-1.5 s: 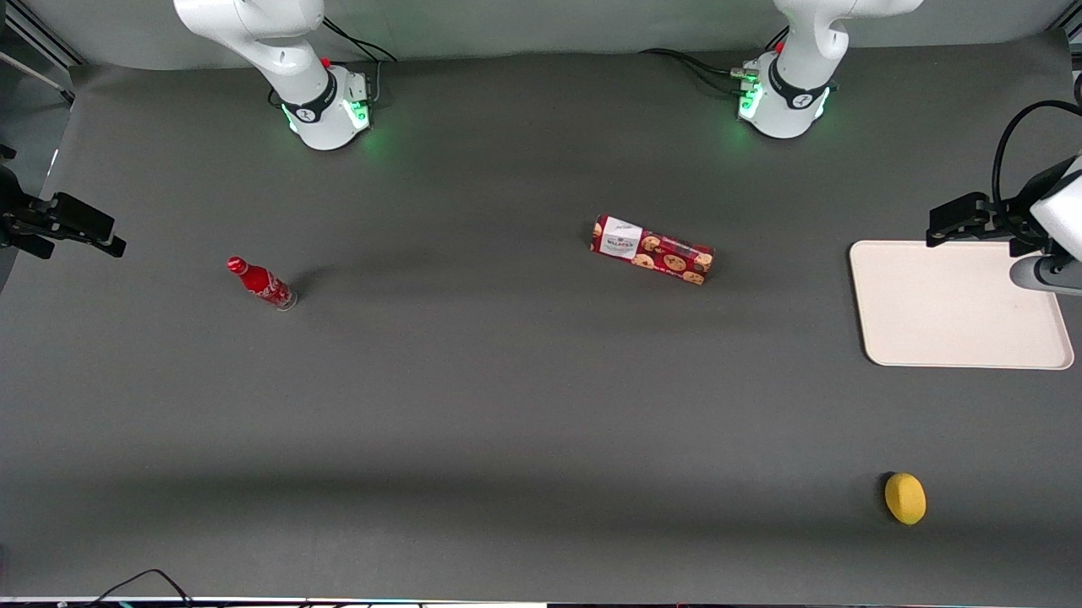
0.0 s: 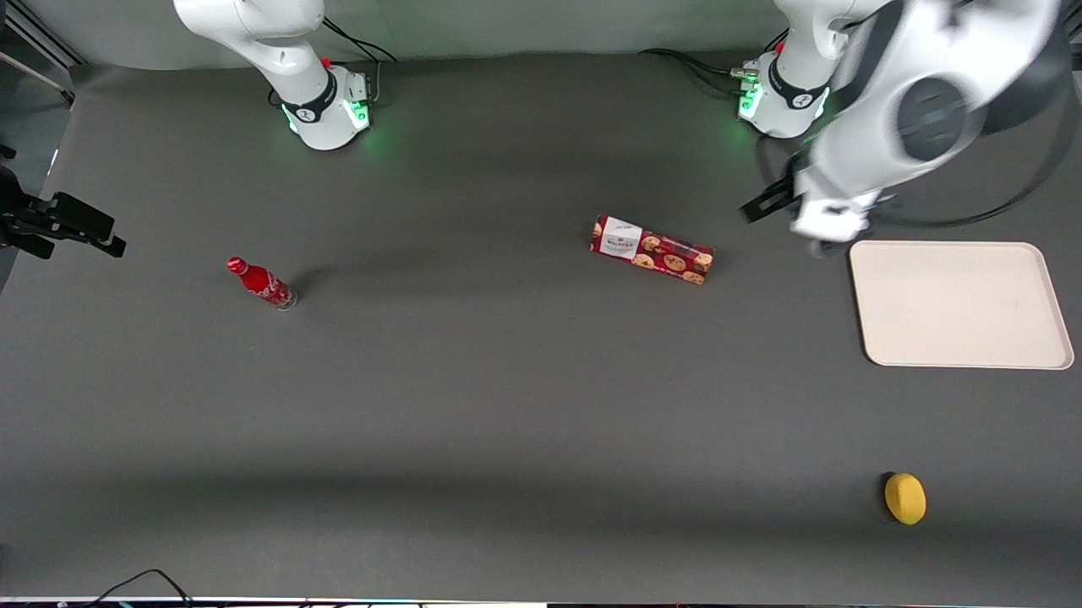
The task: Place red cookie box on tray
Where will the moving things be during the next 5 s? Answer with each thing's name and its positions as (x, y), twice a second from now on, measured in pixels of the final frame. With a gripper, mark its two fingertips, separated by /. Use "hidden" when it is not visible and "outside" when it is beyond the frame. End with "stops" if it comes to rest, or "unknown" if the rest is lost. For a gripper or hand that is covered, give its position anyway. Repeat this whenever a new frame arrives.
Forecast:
red cookie box: (653, 250) (653, 250) (653, 250) (655, 248) (712, 242) (867, 245) (1011, 254) (1080, 304) (1059, 299) (1045, 302) (1043, 302)
gripper: (757, 207)/(808, 177) (690, 268)/(720, 232) (677, 276)/(705, 243) (677, 263)/(693, 246) (701, 266)/(707, 259) (808, 286)/(818, 279) (1025, 288)/(1040, 285) outside (1068, 328)/(1080, 329) (1041, 327)/(1076, 330) outside

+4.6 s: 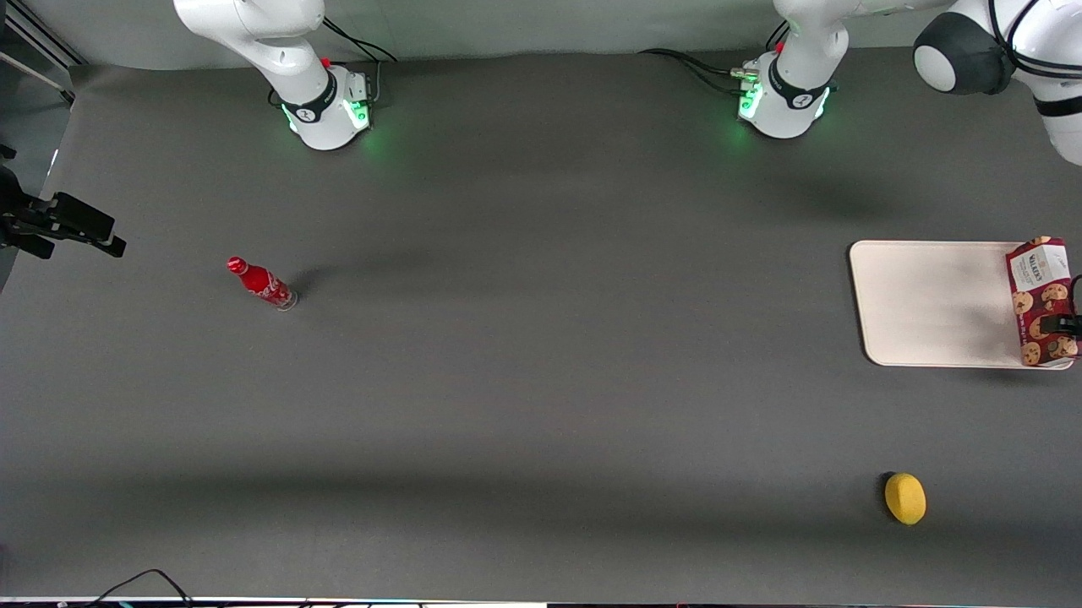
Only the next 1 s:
gripper: (1042, 327)/outside outside (992, 227)/(1064, 230)

